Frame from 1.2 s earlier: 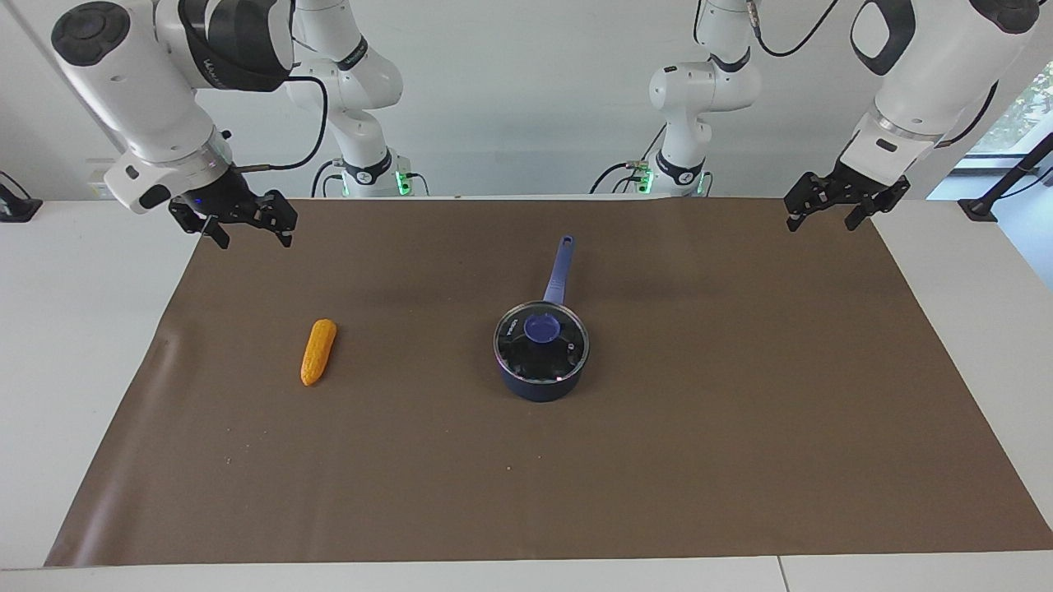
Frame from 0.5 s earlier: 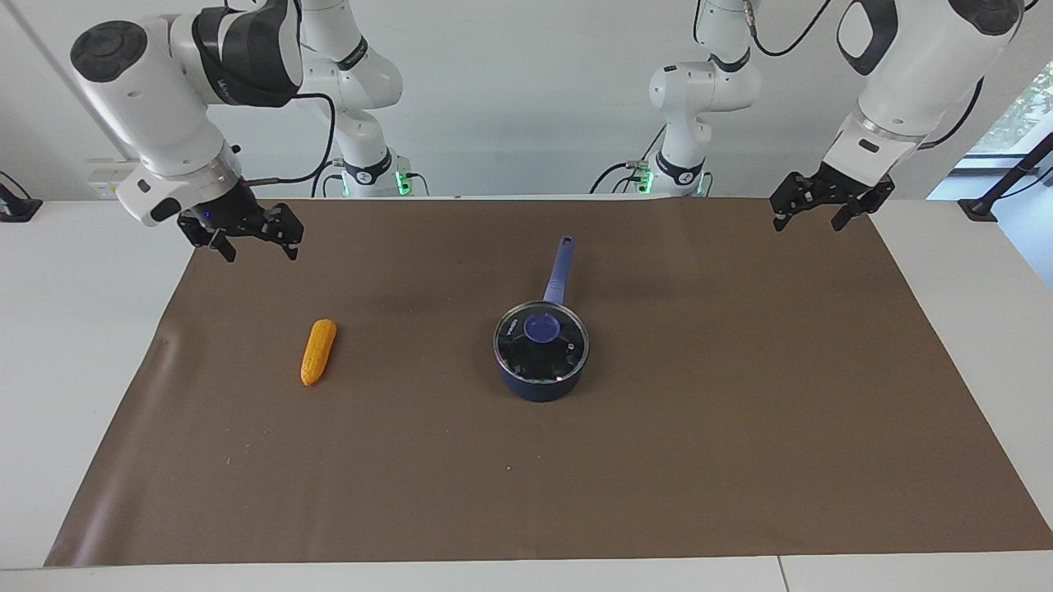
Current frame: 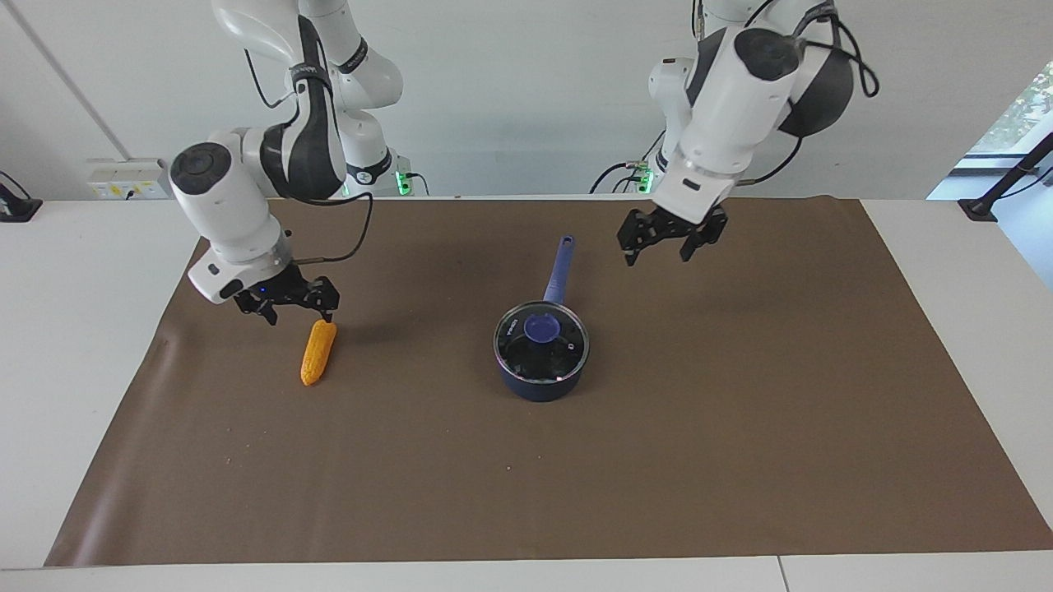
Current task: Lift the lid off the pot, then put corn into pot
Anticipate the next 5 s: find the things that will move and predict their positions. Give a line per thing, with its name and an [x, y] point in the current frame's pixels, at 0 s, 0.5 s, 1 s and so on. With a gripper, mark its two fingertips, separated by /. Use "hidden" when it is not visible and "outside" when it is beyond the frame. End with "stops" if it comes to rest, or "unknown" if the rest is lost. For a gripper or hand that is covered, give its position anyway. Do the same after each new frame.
yellow corn cob: [318, 352] [318, 352] [318, 353] [321, 352] [326, 349] [359, 340] [396, 339] [490, 346] [534, 350] [547, 353] [558, 357]
glass lid with blue knob: [541, 340] [541, 340] [541, 340] [541, 340] [541, 340] [541, 339] [589, 318] [755, 305] [804, 325] [794, 336] [788, 339]
robot's left gripper: [610, 273]/[660, 269] [522, 329]/[570, 325] [519, 334]/[568, 332] [517, 332]/[563, 332] [521, 334]/[559, 334] [524, 333]/[558, 333] [597, 291]/[634, 288] [790, 295]/[825, 293] [805, 322]/[835, 320] [788, 330]/[817, 329] [783, 334]/[812, 333]
robot's right gripper: [286, 328]/[336, 326] [300, 335]/[346, 334] [300, 342]/[344, 341] [316, 344]/[333, 343] [319, 333]/[339, 331] [352, 326]/[373, 324] [390, 325]/[410, 324] [505, 330]/[526, 331] [530, 341]/[549, 343] [508, 337]/[549, 341] [324, 311]/[380, 317]

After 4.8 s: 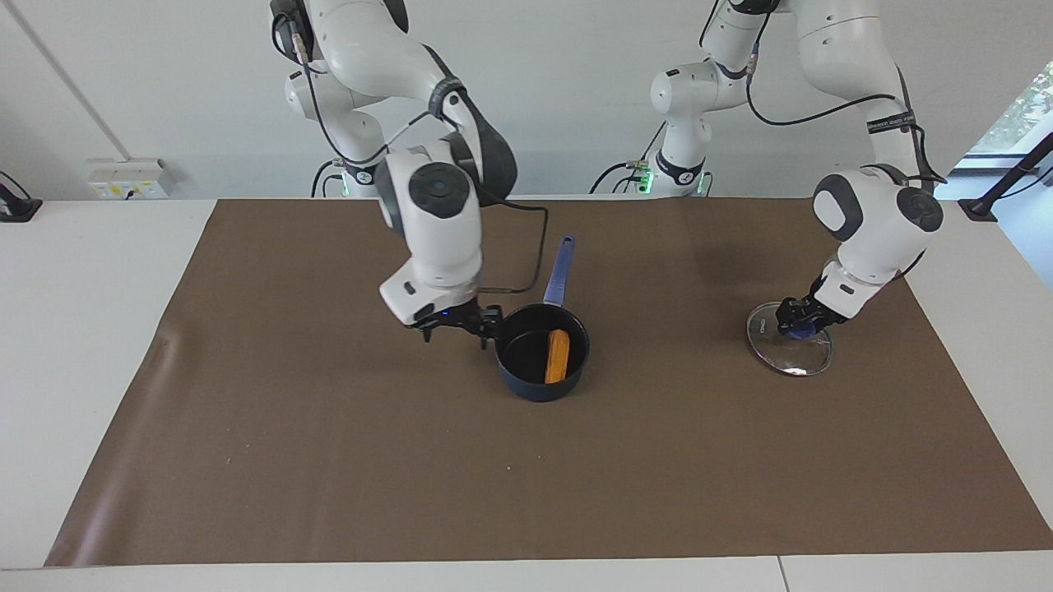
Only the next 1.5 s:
robot's left gripper: [784, 333]/[813, 332] [783, 332]/[825, 331] [811, 283]/[861, 285] [797, 237]/[849, 237]
robot's right gripper: [428, 339]/[480, 346] [237, 259]/[297, 263] [234, 243]/[293, 242] [222, 243]/[280, 244]

